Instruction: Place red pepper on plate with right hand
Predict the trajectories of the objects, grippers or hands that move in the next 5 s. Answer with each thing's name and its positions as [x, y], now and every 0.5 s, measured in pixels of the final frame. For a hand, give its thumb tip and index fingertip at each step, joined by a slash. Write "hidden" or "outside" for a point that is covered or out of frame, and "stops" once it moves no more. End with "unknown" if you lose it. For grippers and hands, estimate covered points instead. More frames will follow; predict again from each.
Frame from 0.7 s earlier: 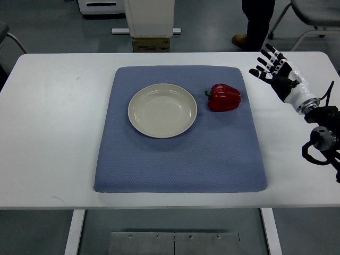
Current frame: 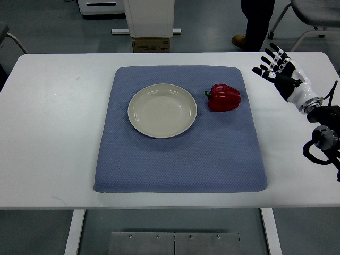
red bell pepper: [224, 98] [224, 98] [224, 98] [224, 98] [221, 99] [220, 100] [208, 92] [191, 84] [177, 92] [159, 103] [154, 109]
right robot hand: [253, 70]/[271, 44] [241, 82]/[248, 48] [229, 95]/[224, 52] [220, 113]/[210, 73] [217, 114]/[207, 82] [216, 114]/[204, 92] [204, 106]/[192, 84] [187, 98]/[174, 76] [173, 106]/[160, 83] [157, 117]/[144, 92] [149, 117]/[139, 85]

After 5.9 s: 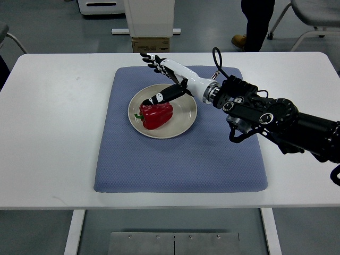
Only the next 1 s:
right robot hand: [143, 103]/[141, 54] [161, 76]/[174, 41] [199, 53]/[218, 37]

